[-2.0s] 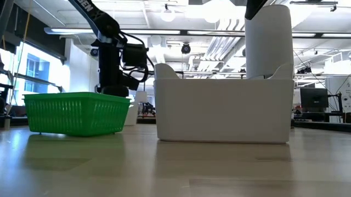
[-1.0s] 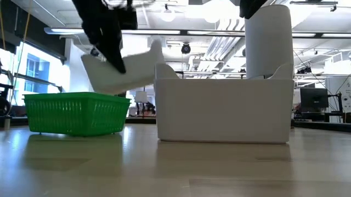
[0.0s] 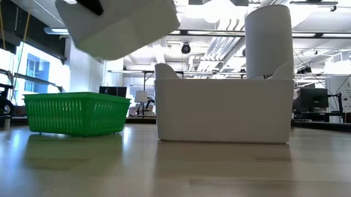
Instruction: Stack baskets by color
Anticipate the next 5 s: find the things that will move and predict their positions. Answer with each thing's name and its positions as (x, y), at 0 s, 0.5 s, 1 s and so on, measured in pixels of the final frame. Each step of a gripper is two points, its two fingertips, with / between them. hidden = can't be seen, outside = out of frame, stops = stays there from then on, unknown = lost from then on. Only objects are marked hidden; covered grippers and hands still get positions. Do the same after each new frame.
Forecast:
white plastic bin: (118, 21) (128, 27) (138, 24) (141, 17) (142, 16) (143, 15) (151, 20) (166, 22) (195, 8) (219, 16) (224, 22)
robot's left gripper: (103, 17)/(103, 17) (97, 39)/(97, 39) (115, 32)/(115, 32) (119, 27)/(119, 27) (120, 27)/(120, 27) (115, 27)/(110, 27) (128, 4)/(116, 1) outside outside outside outside
robot's right gripper: outside outside outside (172, 7)/(178, 15) (175, 21)/(176, 23) (177, 23)/(177, 23) (180, 26)/(180, 26) (194, 26)/(194, 26) (215, 5)/(215, 5) (233, 23)/(233, 23) (226, 41)/(226, 41)

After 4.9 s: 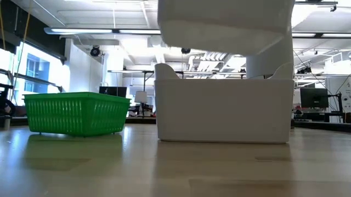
white plastic bin: (225, 18) (222, 38) (224, 56) (220, 86) (222, 94) stops
robot's left gripper: outside outside outside outside outside outside (128, 4)/outside stops
robot's right gripper: (228, 34)/(228, 34) (226, 53)/(226, 53) (227, 68)/(227, 68) (227, 81)/(227, 81) (227, 78)/(226, 82) (220, 58)/(220, 63) (235, 76)/(236, 76) (247, 83)/(251, 82) (239, 84)/(238, 84) (240, 105)/(237, 104) (243, 117)/(241, 116)

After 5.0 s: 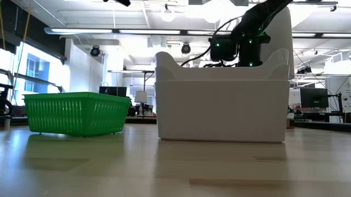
green slotted basket: hidden hidden (228, 80) (222, 60) (213, 27) (201, 6) (186, 3) (171, 1) (157, 3) (154, 12) (155, 17)
robot's left gripper: (128, 5)/outside (128, 5)/outside (128, 4)/outside (128, 4)/outside (129, 4)/outside outside outside outside outside outside outside
robot's right gripper: (243, 117)/(241, 116) (246, 117)/(246, 116) (247, 91)/(247, 91) (249, 65)/(249, 65) (238, 48)/(238, 48) (221, 15)/(221, 15) outside (199, 3)/(199, 3) (192, 11)/(192, 11) (191, 26)/(191, 26) (189, 30)/(189, 30)

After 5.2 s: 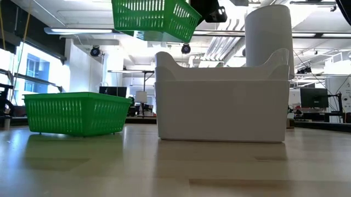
green slotted basket: (156, 18) (156, 19) (154, 19) (135, 26) (110, 33) (92, 51) (85, 66) (84, 74) (83, 83) (81, 91) (80, 98)
robot's left gripper: outside (127, 13)/(119, 13) (119, 12)/(118, 12) (105, 18)/(105, 18) (78, 5)/(78, 5) (57, 36)/(57, 36) (49, 59)/(49, 59) (49, 56)/(49, 56) (46, 70)/(46, 70) (48, 78)/(47, 78) (55, 80)/(42, 80)
robot's right gripper: (191, 31)/(191, 31) (192, 30)/(192, 30) (192, 30)/(192, 30) (189, 28)/(193, 35) (196, 11)/(199, 21) outside outside outside outside outside outside/(206, 1)

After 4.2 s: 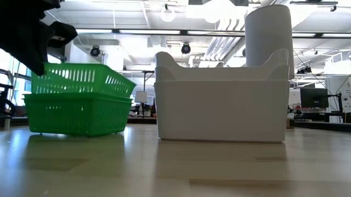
green slotted basket: (82, 86) (81, 94) (79, 101) (77, 109) stops
robot's left gripper: (47, 74)/(47, 74) (50, 79)/(46, 79) (55, 82)/(38, 81) (69, 58)/(51, 54) (69, 35)/(49, 28) (69, 21)/(50, 10) (69, 21)/(50, 11) (69, 21)/(50, 11) (69, 21)/(50, 11) (69, 22)/(50, 12) (68, 24)/(49, 15)
robot's right gripper: outside outside outside/(205, 2) (205, 18)/(205, 23) (201, 47)/(201, 49) (199, 75)/(198, 76) (199, 101)/(197, 101) (199, 112)/(197, 112) (199, 115)/(196, 114) (188, 105)/(186, 104) (190, 114)/(188, 113)

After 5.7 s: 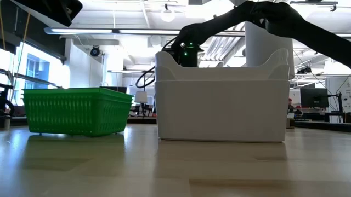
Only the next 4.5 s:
black slotted basket: hidden hidden (196, 67) (211, 21) (217, 4) (246, 4) (275, 4) (304, 4) (324, 30) (343, 56)
robot's right gripper: (190, 114)/(190, 114) (189, 97)/(189, 97) (200, 64)/(200, 64) (211, 29)/(211, 29) (215, 13)/(215, 13) outside outside (280, 10)/(280, 10) (341, 29)/(341, 29) outside

